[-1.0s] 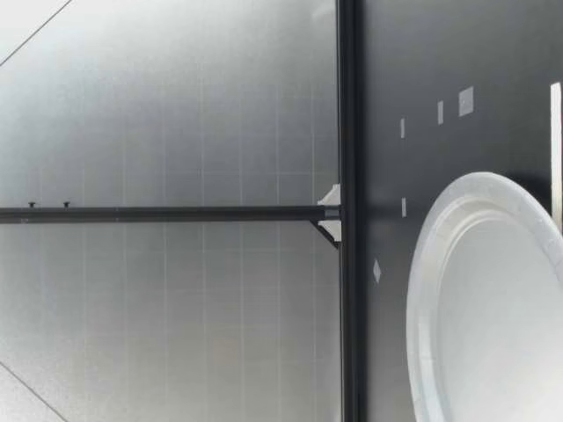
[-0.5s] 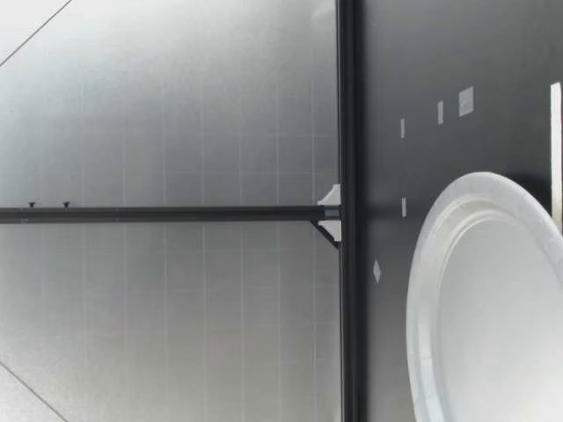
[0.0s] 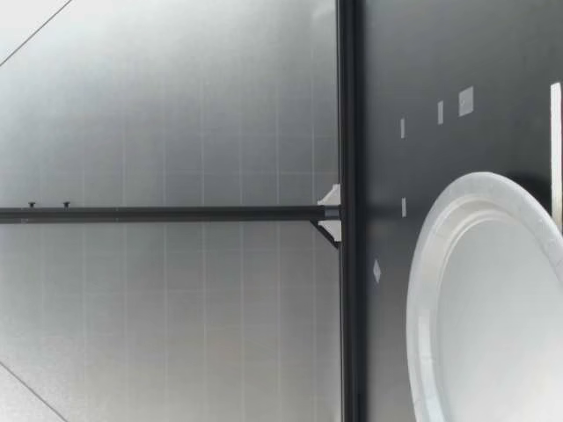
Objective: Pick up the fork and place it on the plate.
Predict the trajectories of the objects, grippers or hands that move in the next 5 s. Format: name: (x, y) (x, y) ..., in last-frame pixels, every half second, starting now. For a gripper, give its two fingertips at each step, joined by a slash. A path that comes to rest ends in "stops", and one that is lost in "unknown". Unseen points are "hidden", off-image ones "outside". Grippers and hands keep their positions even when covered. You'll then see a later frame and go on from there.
white plastic fork: hidden hidden hidden hidden hidden hidden hidden (182, 140) (145, 214) (84, 338) (79, 380)
left gripper: outside outside outside outside outside outside outside (137, 132)/(151, 128) (90, 197)/(106, 194) (12, 306)/(31, 303) (14, 349)/(31, 346)

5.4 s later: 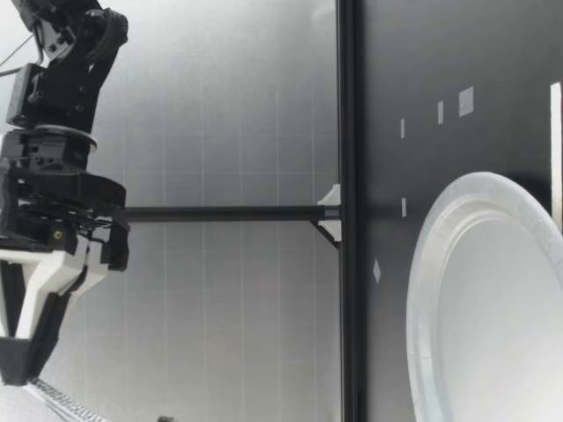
white plastic fork: (74, 413) (71, 412) (52, 403) (334, 409) (433, 409) (468, 407) (480, 405) stops
left gripper: (15, 384)/(32, 380) (22, 381)/(39, 378) (92, 346)/(129, 341) (151, 245)/(190, 242) (162, 221)/(202, 220) (163, 221)/(204, 221) (162, 221)/(205, 222) (161, 221)/(205, 222) (132, 213)/(173, 219) (100, 200)/(124, 206) (115, 196)/(124, 193)
right gripper: (163, 418)/(172, 419) outside outside outside outside outside outside outside outside outside (113, 402)/(124, 405)

